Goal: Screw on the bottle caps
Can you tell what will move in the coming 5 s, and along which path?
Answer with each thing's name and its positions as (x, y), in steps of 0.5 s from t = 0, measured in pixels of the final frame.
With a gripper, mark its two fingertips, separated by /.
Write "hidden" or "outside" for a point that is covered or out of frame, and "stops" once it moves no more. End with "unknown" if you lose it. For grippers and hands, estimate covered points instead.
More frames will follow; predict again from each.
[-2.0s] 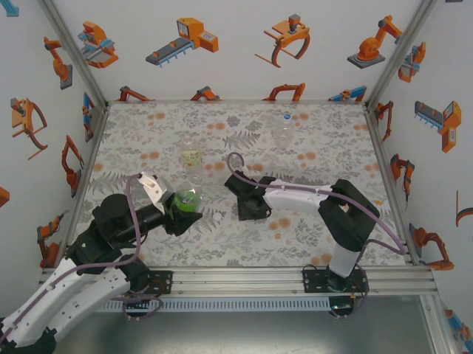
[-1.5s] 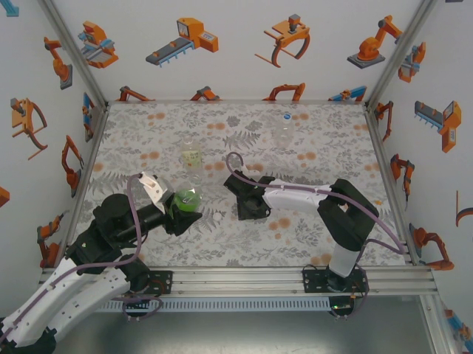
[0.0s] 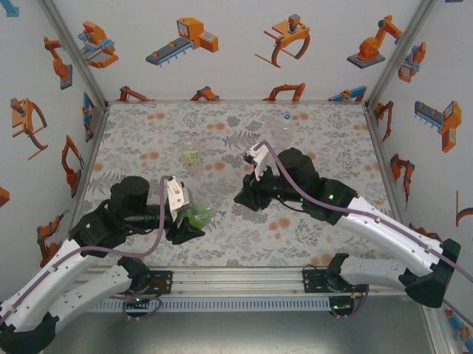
clear bottle with bright green label: (198, 215) (199, 219) (201, 222) (201, 222) (199, 220) (196, 218) (199, 215) (202, 213) (205, 216) (208, 219) (208, 220)
translucent white cap: (238, 197) (234, 204) (228, 211) (225, 211) (222, 208) (219, 205) (221, 203) (224, 202) (227, 206) (230, 209) (230, 210)
robot's left gripper: (205, 209)/(208, 226) (208, 211)/(209, 228) (210, 217)/(210, 235) (211, 219)/(210, 237) (212, 224)/(210, 241) (208, 213)/(209, 231) (207, 209)/(210, 225) (212, 203)/(214, 221) (214, 209)/(215, 227) (218, 216)/(216, 234) (217, 217)/(215, 235)
robot's right gripper: (231, 187)/(237, 180) (229, 201)/(230, 189) (224, 213)/(223, 200) (222, 218)/(220, 204) (222, 224)/(218, 211) (216, 196)/(220, 190) (224, 186)/(230, 192) (228, 168)/(241, 168) (224, 208)/(223, 184) (227, 218)/(221, 199) (226, 220)/(221, 203)

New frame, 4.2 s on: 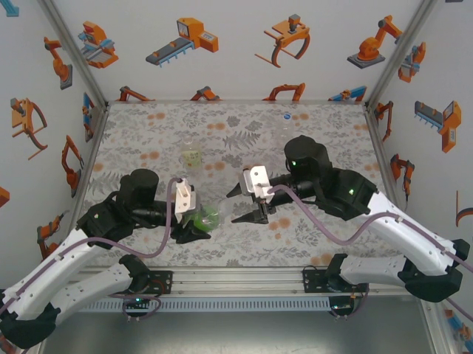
robot's left gripper: (215, 213)/(215, 231) (218, 217)/(216, 234) (217, 216)/(215, 234) (215, 211)/(215, 229) (215, 203)/(217, 220) (216, 207)/(217, 224) (217, 215)/(216, 233) stops
robot's right gripper: (228, 218)/(223, 196) (226, 219)/(221, 201) (225, 219)/(220, 205) (221, 202)/(223, 191) (232, 179)/(238, 183) (231, 166)/(244, 164) (235, 212)/(234, 190) (231, 222)/(227, 203) (227, 218)/(224, 204) (227, 219)/(224, 204) (223, 209)/(223, 198)

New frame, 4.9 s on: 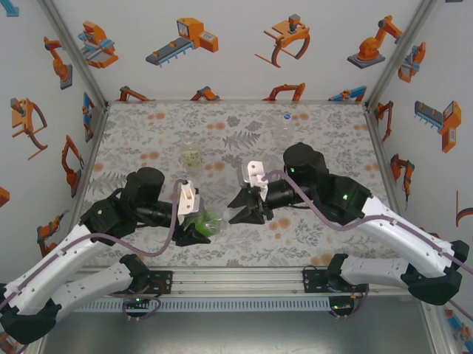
clear bottle with bright green label: (209, 223) (208, 217) (207, 214) (206, 213) (205, 212) (217, 208) (247, 181) (257, 145) (261, 134) stops
translucent white cap: (230, 214) (229, 207) (229, 203) (228, 203) (227, 202) (236, 197) (257, 168) (262, 131) (265, 120) stops
robot's left gripper: (217, 218)/(215, 236) (213, 210)/(214, 228) (215, 206)/(217, 223) (214, 205)/(216, 222) (214, 205)/(216, 222) (207, 195)/(213, 220) (193, 188)/(206, 209) (187, 191)/(201, 205) (189, 195)/(204, 208) stops
robot's right gripper: (225, 213)/(223, 201) (227, 188)/(232, 188) (235, 185)/(240, 191) (233, 184)/(240, 191) (232, 184)/(238, 190) (237, 183)/(244, 188) (258, 152)/(268, 154) (259, 117)/(268, 118) (262, 107)/(271, 107) (260, 109)/(269, 108) (258, 108)/(270, 107)

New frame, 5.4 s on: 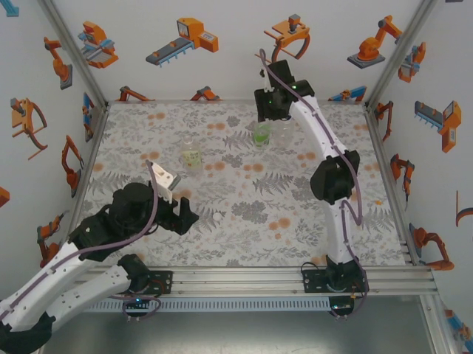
clear bottle with pale yellow label: (191, 157) (191, 157) (191, 157) (191, 157) (191, 157) (195, 157) (214, 170) (229, 188) (227, 197) (221, 198) (219, 198)
robot's left gripper: (181, 193)/(198, 204) (157, 207)/(174, 212) (142, 209)/(158, 214) (142, 210)/(157, 214) (145, 211)/(160, 215) (148, 208)/(165, 214) (177, 197)/(195, 208) (209, 187)/(218, 212) (221, 194)/(222, 222) (223, 195)/(222, 220) (225, 194)/(224, 219)
robot's right gripper: (258, 108)/(270, 107) (233, 126)/(246, 123) (190, 150)/(211, 142) (176, 146)/(200, 139) (177, 143)/(194, 138) (180, 141)/(195, 135) (199, 148)/(214, 139) (219, 179)/(228, 162) (218, 201)/(217, 180) (208, 200)/(208, 178) (209, 199)/(209, 177)

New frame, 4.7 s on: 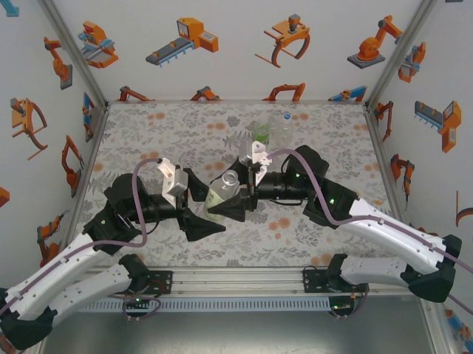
clear bottle with pale yellow label: (220, 197) (219, 198) (220, 198) (220, 197) (204, 194) (188, 192) (171, 190) (173, 192) stops
robot's left gripper: (223, 193)/(223, 219) (225, 195)/(225, 220) (226, 194)/(226, 219) (226, 198)/(226, 218) (214, 192)/(218, 209) (187, 184)/(196, 200) (175, 186)/(185, 201) stops
robot's right gripper: (209, 197)/(211, 175) (209, 199)/(210, 176) (211, 198)/(211, 175) (211, 197)/(212, 174) (224, 187)/(232, 163) (223, 182)/(232, 169) (219, 196)/(229, 193) (210, 203)/(218, 201) (206, 209)/(217, 205) stops

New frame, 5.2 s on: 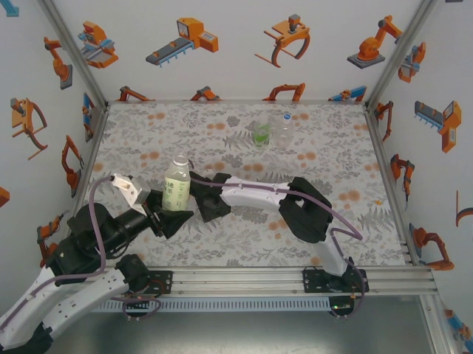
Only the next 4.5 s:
white cap: hidden (220, 218) (248, 215) stops
robot's right gripper: (206, 208)/(217, 204) (208, 208)/(219, 204) (238, 204)/(249, 202) (242, 197)/(254, 196) (243, 200)/(255, 200) stops

